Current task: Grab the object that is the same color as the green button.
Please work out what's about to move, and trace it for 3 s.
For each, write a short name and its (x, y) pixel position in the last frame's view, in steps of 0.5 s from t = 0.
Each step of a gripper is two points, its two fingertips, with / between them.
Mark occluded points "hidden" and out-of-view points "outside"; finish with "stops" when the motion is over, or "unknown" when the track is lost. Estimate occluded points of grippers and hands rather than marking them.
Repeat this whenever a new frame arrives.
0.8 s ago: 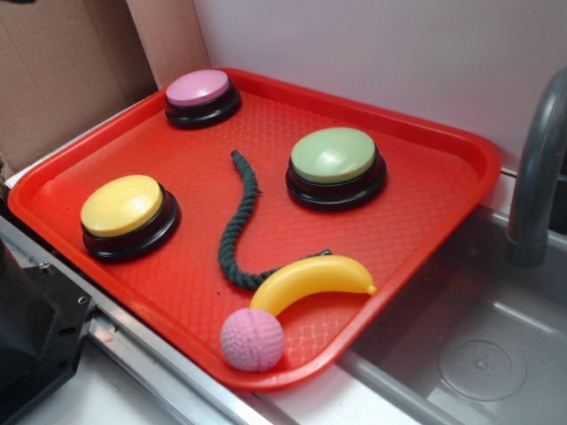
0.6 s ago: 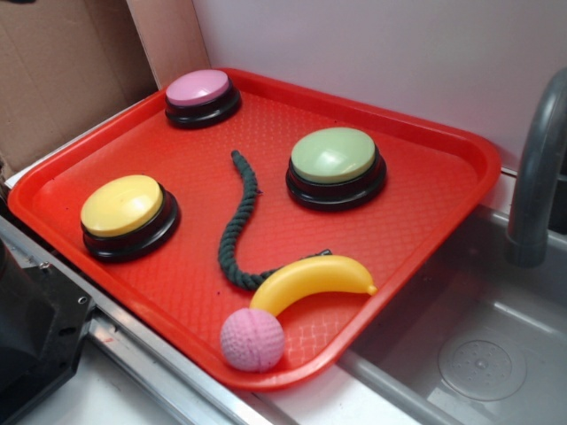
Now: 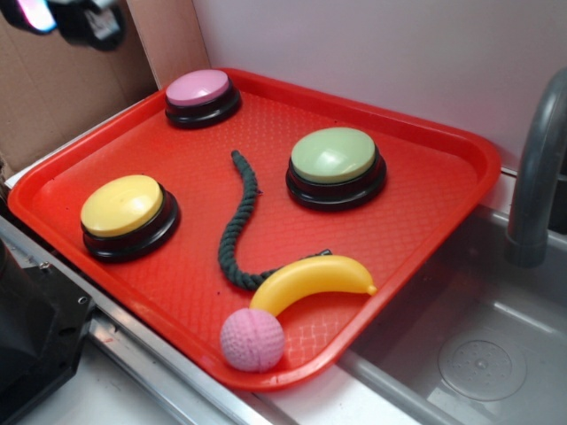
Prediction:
dark green rope: (237, 232) (237, 232) (237, 232) (237, 232) (235, 232) (221, 218) (209, 133)
robot's right gripper: (57, 35)/(106, 46) (166, 134)/(228, 146) (219, 202)/(275, 215) (232, 214)/(284, 229) (243, 216)/(271, 223) (240, 198)/(256, 201) (226, 70)/(242, 72)

